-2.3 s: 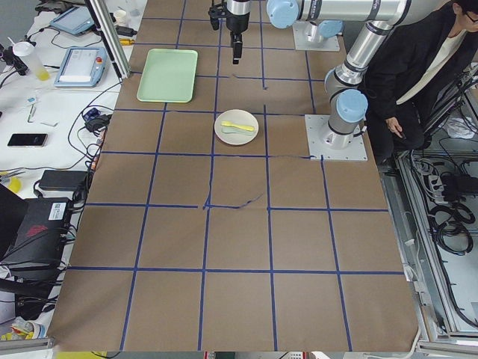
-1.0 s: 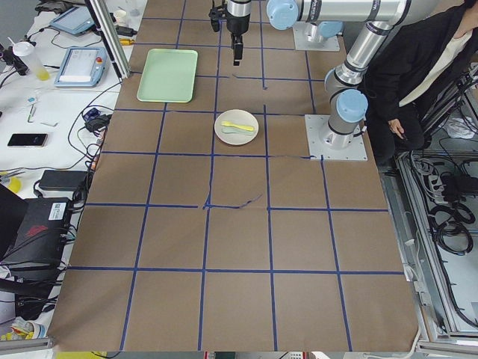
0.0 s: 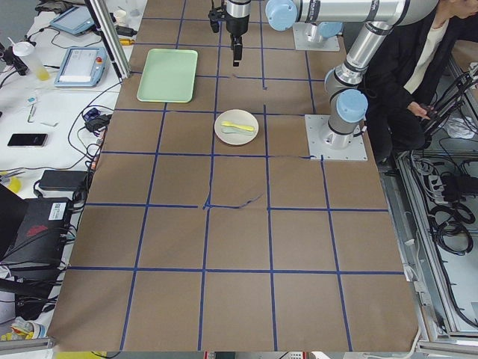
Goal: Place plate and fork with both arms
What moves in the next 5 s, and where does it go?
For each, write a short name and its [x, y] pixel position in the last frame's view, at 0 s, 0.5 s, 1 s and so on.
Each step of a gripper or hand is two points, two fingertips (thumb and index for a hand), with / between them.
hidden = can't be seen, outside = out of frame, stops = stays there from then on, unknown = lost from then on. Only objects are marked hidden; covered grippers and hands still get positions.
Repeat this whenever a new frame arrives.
white round plate: [236, 127] [236, 127] [236, 127] [236, 127] [237, 128] [238, 128] [226, 118] [210, 105] [192, 90] [173, 76] [165, 73]
yellow plastic fork: [238, 126] [238, 126] [238, 126] [238, 126] [238, 127] [240, 129] hidden hidden hidden [179, 78] hidden
hand on the left: [429, 111]/[429, 119] [416, 113]/[419, 120] [404, 115]/[410, 120] [406, 106]/[410, 111] [400, 107]/[403, 111] [385, 119]/[388, 123] stops
hand on the right: outside outside [420, 76]/[423, 88] [423, 77]/[427, 88] [426, 76]/[430, 86] [429, 72]/[433, 84] [430, 71]/[434, 83] [431, 72]/[434, 83] [430, 74]/[434, 85] stops
robot's left gripper: [236, 67]/[234, 51] [235, 71]/[233, 56] [236, 111]/[235, 93] [241, 145]/[240, 128] [241, 152]/[241, 139] [240, 148]/[240, 146] [230, 138]/[229, 137] [216, 122]/[215, 121] [198, 103]/[198, 102] [179, 91]/[179, 91] [169, 87]/[169, 86]

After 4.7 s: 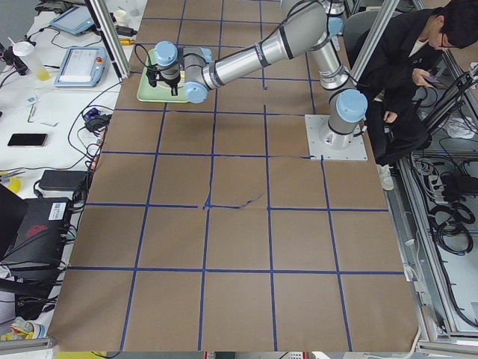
robot's left gripper: [174, 89]/[174, 88] [168, 87]/[168, 86] [168, 87]/[168, 86] [173, 91]/[171, 83] [178, 90]/[174, 74] [194, 66]/[191, 50] [215, 51]/[212, 36] [220, 54]/[217, 39] [222, 57]/[219, 43] stops
robot's right gripper: outside outside outside outside outside outside outside outside [214, 14]/[214, 3] [181, 47]/[183, 37] [171, 66]/[173, 59]

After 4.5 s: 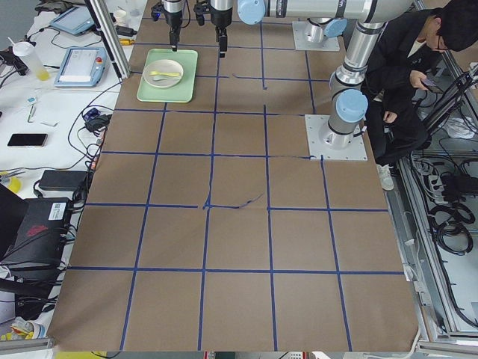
yellow plastic fork: [165, 73] [165, 73] [165, 73] [165, 73] [165, 73] [165, 73] [164, 69] [163, 64] [166, 59] [169, 56] [169, 57]
robot's right gripper: [178, 49]/[181, 39] [171, 67]/[173, 60] [172, 70]/[174, 66] [173, 75]/[174, 71] [175, 77]/[175, 73] [175, 77]/[176, 73] [176, 75]/[176, 73] [174, 68]/[174, 66] [175, 58]/[175, 56] [179, 59]/[180, 57] [182, 52]/[183, 44]

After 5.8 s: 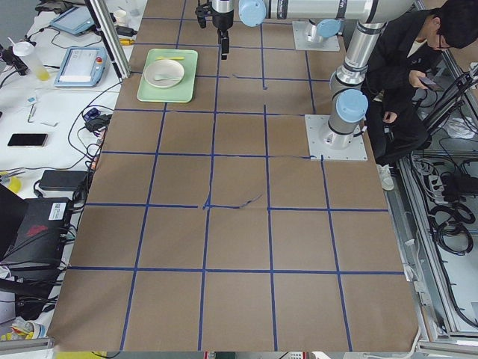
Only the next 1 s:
robot's right gripper: [214, 6]/outside outside outside

